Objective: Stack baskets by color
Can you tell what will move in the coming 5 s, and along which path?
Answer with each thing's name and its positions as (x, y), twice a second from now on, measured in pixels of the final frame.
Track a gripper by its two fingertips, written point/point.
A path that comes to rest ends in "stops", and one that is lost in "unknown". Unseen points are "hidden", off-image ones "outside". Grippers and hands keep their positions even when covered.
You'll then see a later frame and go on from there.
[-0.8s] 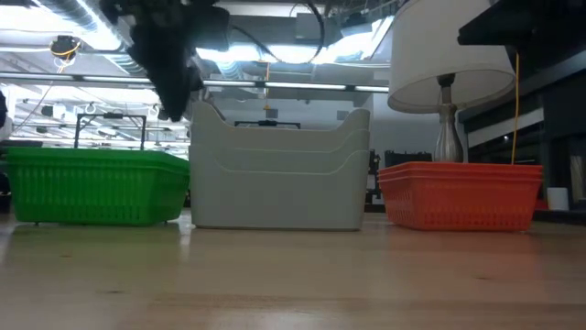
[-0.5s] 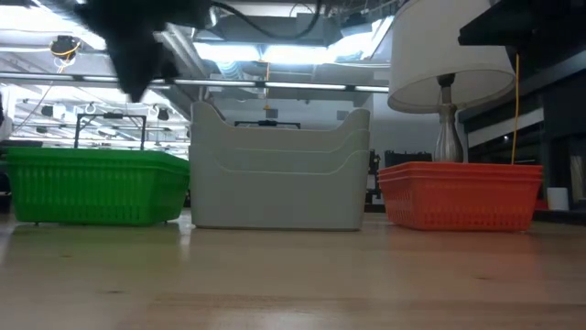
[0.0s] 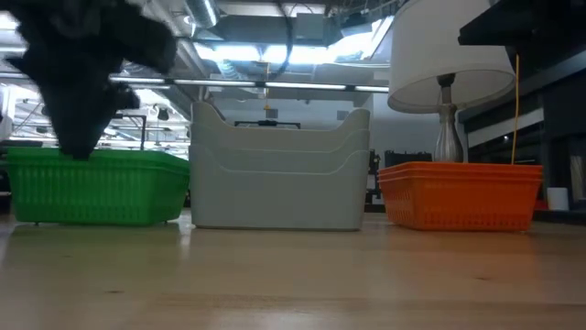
stack of gray bins: (278, 175) (278, 175) (278, 175) (278, 175) (290, 175) stops
left gripper: (73, 159)/(84, 159) (70, 177)/(82, 178) (126, 141)/(133, 141) (179, 137)/(184, 135) (202, 131)/(208, 130) (208, 129)/(214, 128) (214, 127)/(220, 126) (211, 111)/(226, 109) outside outside outside
right gripper: (458, 41)/(460, 32) (458, 41)/(460, 32) (458, 41)/(460, 32) (458, 41)/(460, 32) (458, 41)/(460, 32) (458, 42)/(460, 33) (459, 43)/(460, 34) (458, 39)/(459, 31) (459, 45)/(462, 36) (461, 58)/(468, 49) (464, 72)/(474, 63)

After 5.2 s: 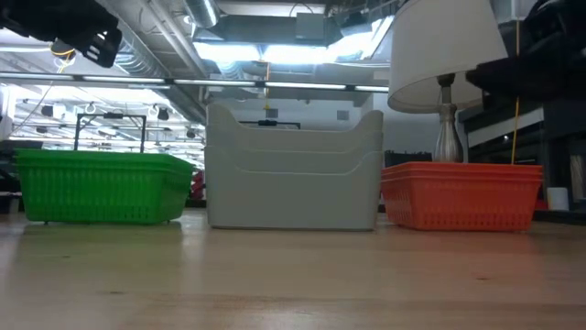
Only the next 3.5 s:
right gripper: (465, 77)/(476, 68) (459, 88)/(466, 81) (452, 98)/(456, 93) stops

